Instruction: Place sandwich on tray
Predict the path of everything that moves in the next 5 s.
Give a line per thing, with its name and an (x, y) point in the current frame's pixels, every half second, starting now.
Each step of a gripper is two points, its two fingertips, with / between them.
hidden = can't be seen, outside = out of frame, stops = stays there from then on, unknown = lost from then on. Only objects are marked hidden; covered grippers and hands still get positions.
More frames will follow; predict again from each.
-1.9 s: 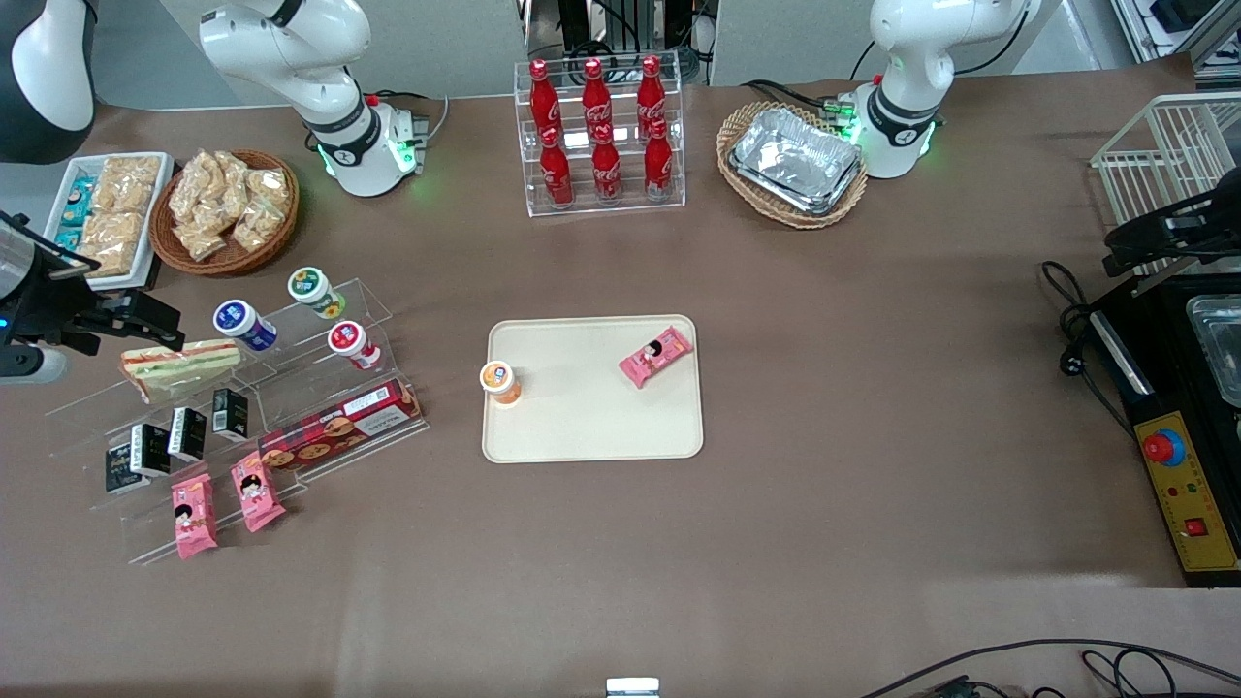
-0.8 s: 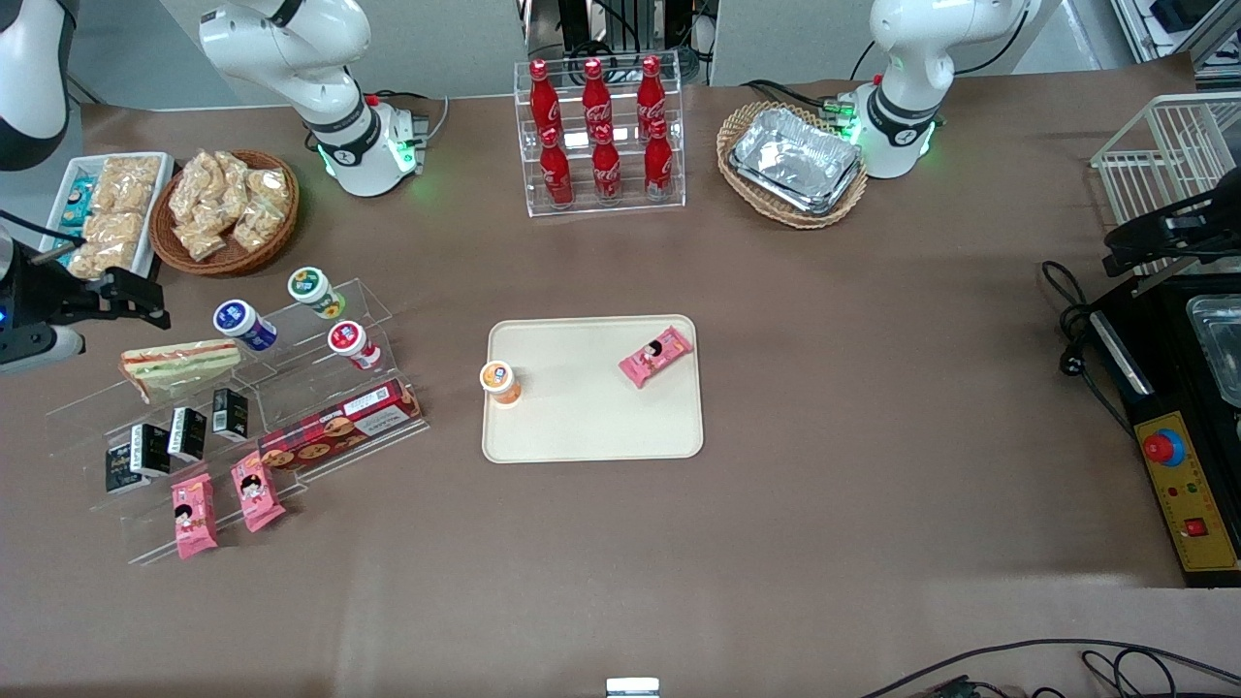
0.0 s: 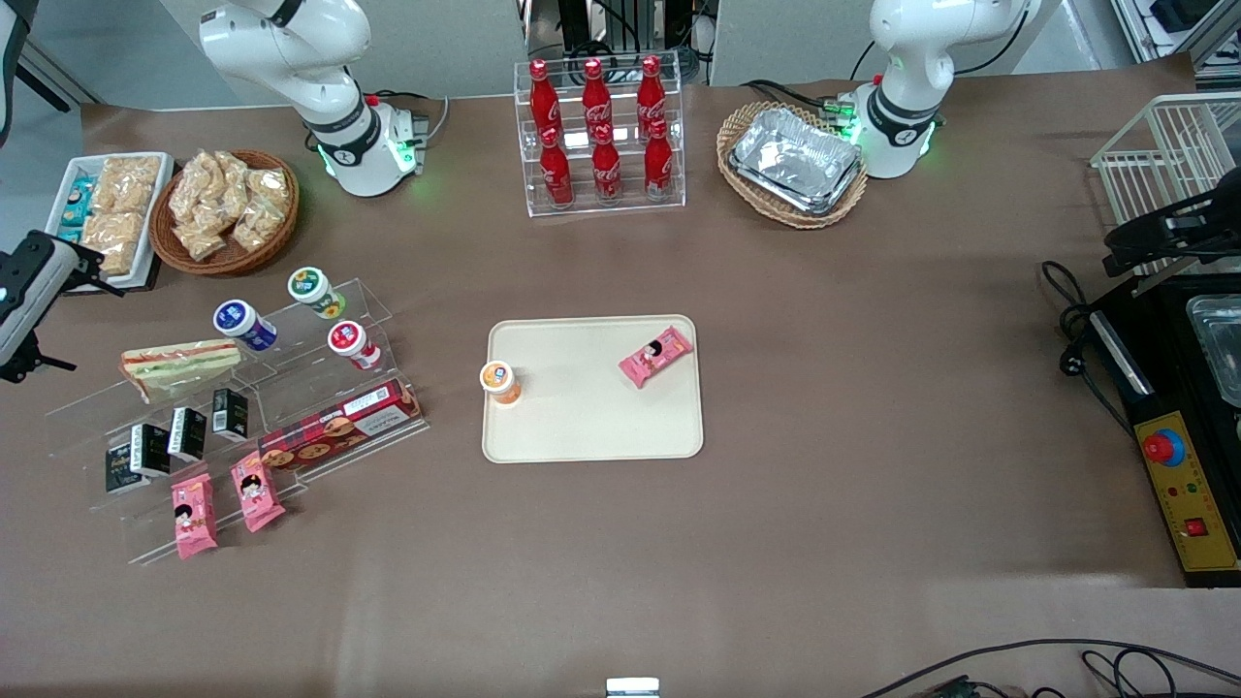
wrapped triangular sandwich: (180, 363) (180, 363) (180, 363) (180, 363) (180, 363) (180, 363) (180, 363) (180, 363) (184, 361) (167, 351) (147, 339)
black robot gripper: (122, 293)/(105, 269) (112, 302)/(89, 283) (107, 322)/(81, 308) (101, 330)/(76, 319) (114, 342)/(91, 337) (126, 348)/(107, 349) (138, 354)/(122, 361) (146, 356)/(134, 371) (147, 360)/(142, 374) (133, 349)/(131, 371) (116, 335)/(116, 366)

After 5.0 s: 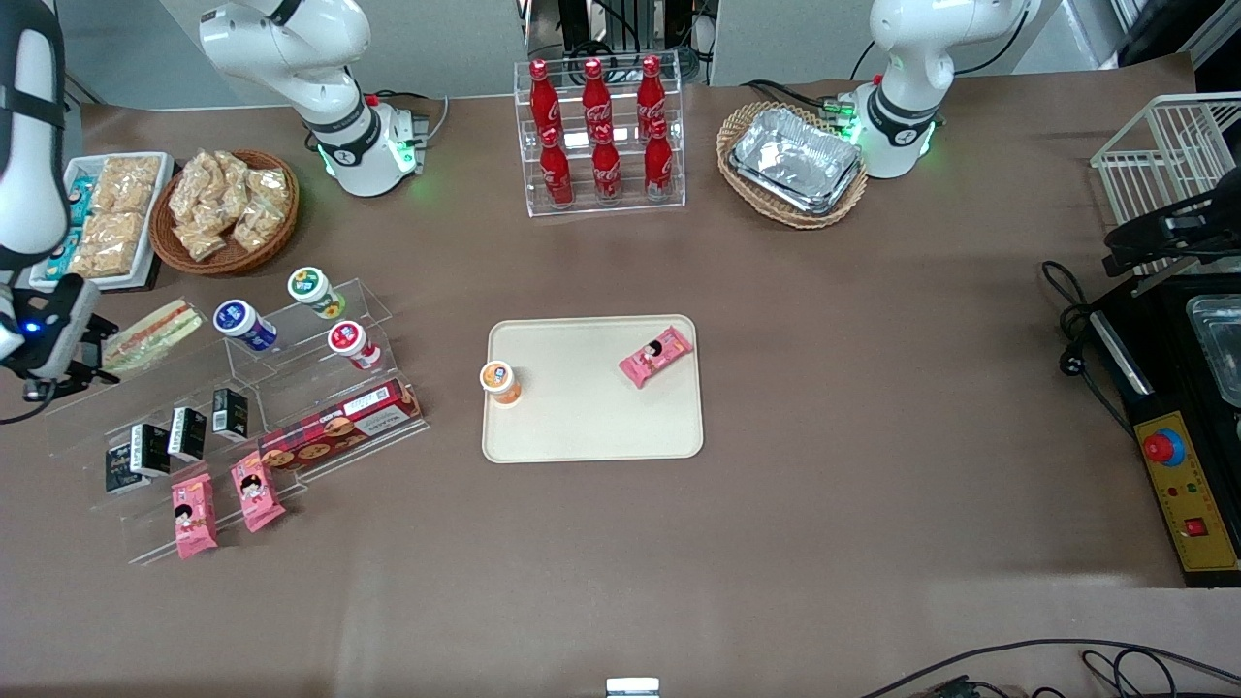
wrapped triangular sandwich: (147, 339) (149, 335) (173, 332) (225, 328) (314, 328) (442, 324) (564, 337) (601, 345) (599, 363) (601, 378) (604, 395)
black robot gripper: (116, 335)/(116, 366) (116, 326)/(114, 372) (142, 320)/(134, 368) (196, 314)/(182, 361) (293, 308)/(273, 349) (423, 302)/(407, 341) (568, 318)/(553, 347) (607, 324)/(587, 357) (611, 343)/(589, 372) (615, 359)/(592, 388) (617, 376)/(594, 405)

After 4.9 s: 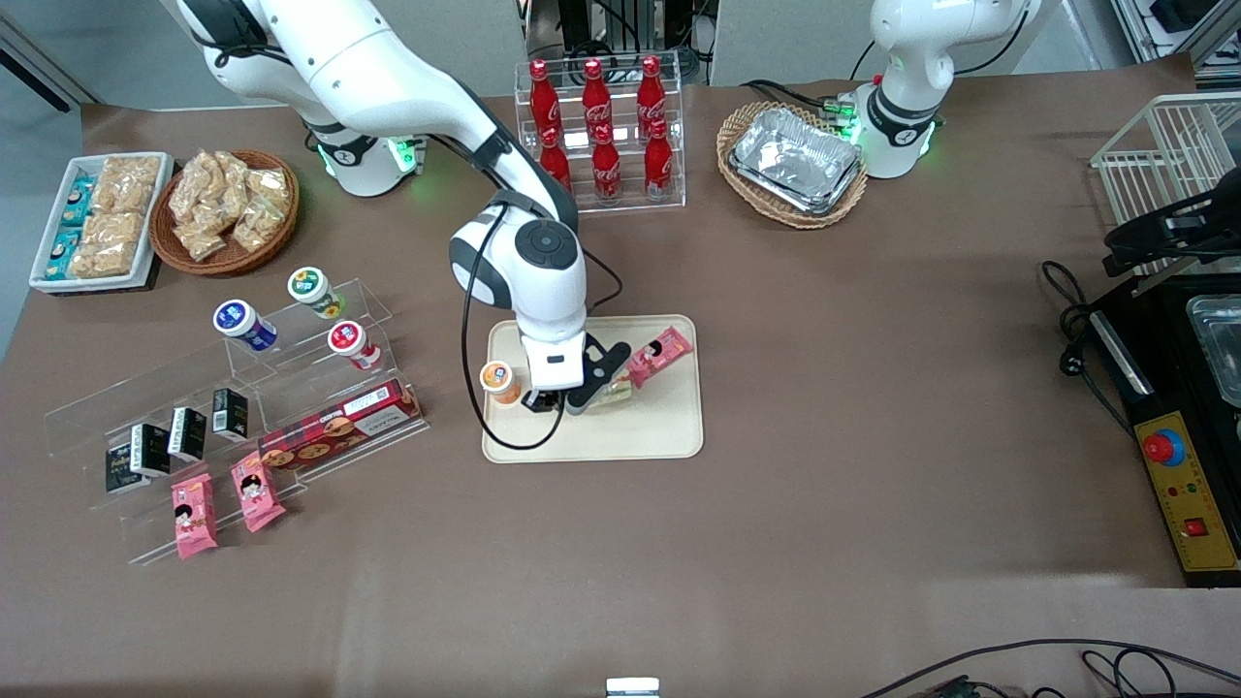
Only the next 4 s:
wrapped triangular sandwich: (603, 392) (607, 413) (609, 427) stops
black robot gripper: (617, 372)/(593, 401) (620, 397)/(597, 425) (622, 409)/(599, 436) (626, 409)/(595, 440) (627, 406)/(592, 440) (622, 401)/(582, 438) (586, 389)/(543, 423) (451, 343)/(423, 372) (316, 296)/(304, 321)

